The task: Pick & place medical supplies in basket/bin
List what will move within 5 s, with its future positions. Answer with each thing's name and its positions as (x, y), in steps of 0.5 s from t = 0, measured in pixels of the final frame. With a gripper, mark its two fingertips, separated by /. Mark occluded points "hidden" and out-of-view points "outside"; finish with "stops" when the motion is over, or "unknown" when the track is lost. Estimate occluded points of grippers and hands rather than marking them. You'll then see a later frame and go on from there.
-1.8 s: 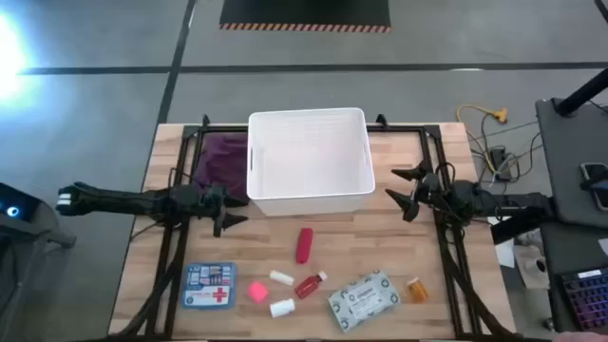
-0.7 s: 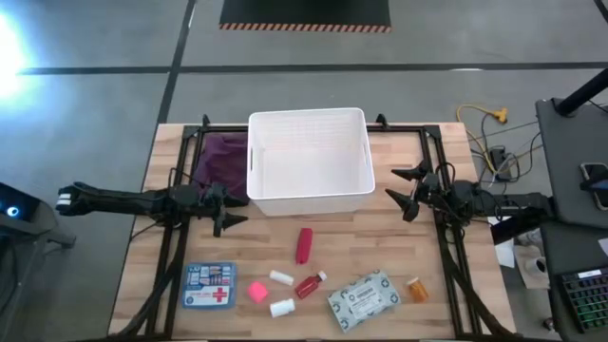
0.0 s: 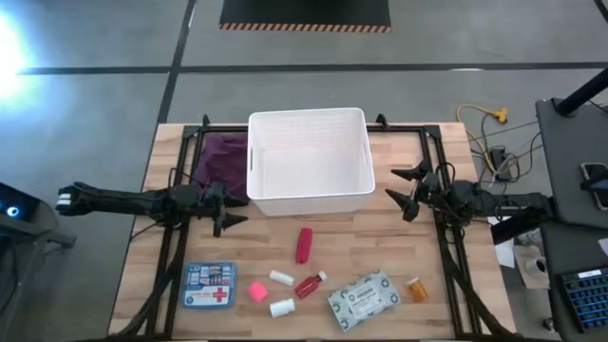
orange pill bottle with white cap: (417, 290) (417, 290) (417, 290) (417, 290) (417, 290) hidden hidden (382, 229) (362, 215) (337, 197) (317, 183)
robot's right gripper: (385, 189)/(390, 172) (391, 177)/(388, 178) (385, 207)/(382, 210) (410, 248)/(425, 241) (415, 295)/(430, 283) (409, 293)/(426, 282) (408, 289)/(419, 281) (378, 243)/(386, 240) (339, 163)/(346, 159) (320, 150)/(329, 145) (321, 139)/(339, 124)

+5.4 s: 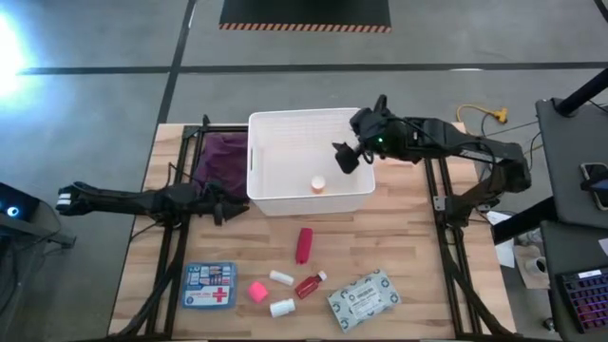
orange pill bottle with white cap: (318, 185) (318, 185) (334, 188) (352, 197) stops
white plastic basket: (311, 161) (311, 161) (327, 161) stops
robot's left gripper: (248, 203)/(250, 208) (249, 210)/(249, 212) (238, 230)/(243, 239) (246, 251)/(249, 265) (247, 287)/(253, 302) (257, 286)/(251, 302) (259, 287)/(250, 302) (262, 288)/(253, 303) (257, 281)/(250, 295) (260, 285)/(256, 297) (252, 278)/(251, 292)
robot's right gripper: (334, 146)/(352, 129) (353, 196)/(367, 178) (358, 207)/(373, 190) (382, 190)/(398, 171) (395, 203)/(409, 184) (398, 209)/(409, 189) stops

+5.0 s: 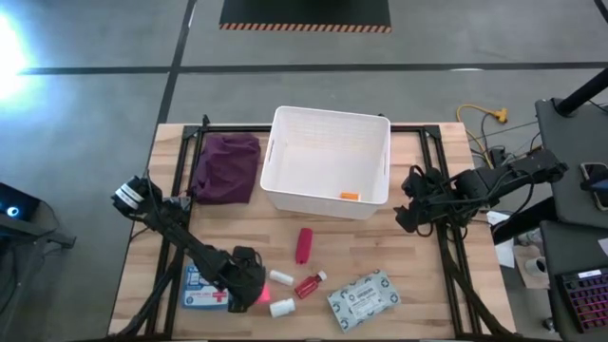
bright pink bandage roll: (261, 294) (261, 294) (261, 294) hidden (266, 294) (269, 294) hidden hidden (322, 144) (300, 164) (294, 171)
robot's left gripper: (252, 278)/(251, 292) (244, 281)/(243, 299) (263, 284)/(253, 301) (264, 289)/(250, 303) (270, 288)/(258, 300) (272, 285)/(265, 293) (260, 268)/(258, 279) (296, 166)/(302, 176) (319, 145)/(324, 152) (310, 136)/(320, 149) (297, 158)/(306, 172)
robot's right gripper: (394, 208)/(408, 189) (394, 208)/(407, 189) (394, 207)/(406, 187) (394, 207)/(407, 187) (394, 207)/(407, 188) (394, 206)/(408, 188) (394, 207)/(406, 187) (391, 208)/(402, 187) (390, 208)/(401, 187) (386, 205)/(398, 185) (380, 205)/(390, 184)

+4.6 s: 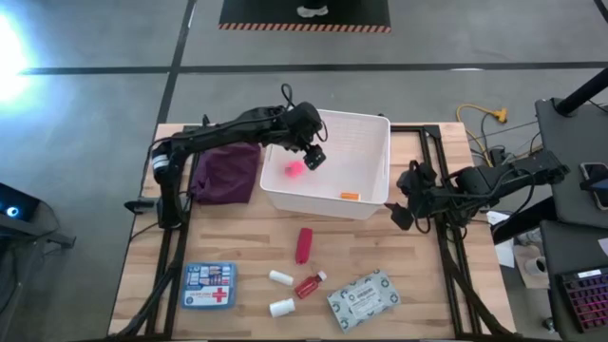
robot's left gripper: (308, 138)/(318, 151) (293, 171)/(303, 185) (294, 239)/(304, 251) (293, 251)/(300, 264) (287, 248)/(296, 259) (297, 250)/(309, 260) (296, 245)/(310, 253) (303, 244)/(318, 249) (299, 239)/(314, 243) (294, 245)/(307, 249) (301, 244)/(307, 246)
robot's right gripper: (385, 204)/(397, 184) (379, 205)/(390, 185) (375, 224)/(379, 201) (369, 253)/(374, 231) (339, 268)/(347, 248) (353, 262)/(365, 242) (379, 256)/(393, 239) (400, 240)/(412, 221) (404, 234)/(414, 215) (403, 232)/(413, 212) (403, 230)/(413, 210)

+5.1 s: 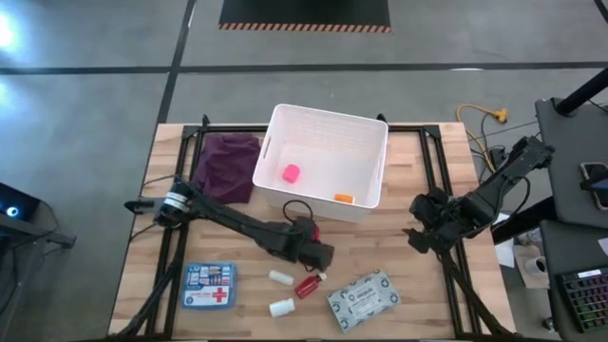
long red bandage roll: (311, 241) (312, 208) (312, 174) (319, 179) (328, 194) (332, 199) stops
small white gauze roll: (281, 277) (281, 277) (281, 277) hidden hidden hidden hidden hidden hidden hidden (312, 167)
robot's left gripper: (311, 246)/(316, 248) (326, 167)/(332, 170) (295, 129)/(312, 135) (293, 230)/(303, 251) (284, 278)/(288, 298) (281, 272)/(281, 283) (284, 270)/(283, 286) (282, 267)/(282, 279) (295, 276)/(295, 278) (312, 150)/(313, 153) (304, 127)/(317, 142)
robot's right gripper: (403, 229)/(413, 209) (403, 222)/(412, 202) (400, 225)/(409, 205) (402, 229)/(408, 206) (401, 231)/(406, 208) (400, 232)/(406, 210) (399, 231)/(406, 210) (398, 231)/(406, 210) (397, 228)/(404, 207) (395, 222)/(403, 201) (394, 224)/(401, 203)

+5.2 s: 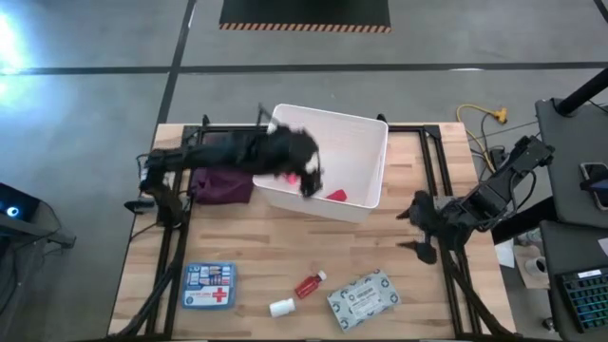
long red bandage roll: (332, 199) (332, 199) (332, 199) (332, 199) (332, 199) (332, 199) (332, 199) (332, 199) (332, 199) (329, 197) (323, 190)
gray patterned dressing packet: (364, 300) (364, 300) (364, 300) (356, 296) (345, 291) (343, 290) (340, 291) (340, 293) (348, 262) (353, 204) (347, 179)
robot's left gripper: (310, 152)/(322, 170) (299, 253)/(312, 273) (320, 284)/(326, 303) (327, 271)/(332, 286) (332, 277)/(335, 291) (330, 282)/(334, 296) (329, 283)/(333, 297) (333, 287)/(336, 301) (336, 282)/(339, 300) (281, 268)/(291, 289) (283, 277)/(292, 296)
robot's right gripper: (396, 244)/(396, 219) (396, 283)/(387, 258) (394, 316)/(389, 289) (374, 314)/(371, 291) (360, 302)/(361, 278) (361, 298)/(360, 277) (349, 282)/(347, 264) (343, 292)/(336, 279) (355, 284)/(354, 272) (360, 174)/(367, 163) (353, 164)/(364, 142)

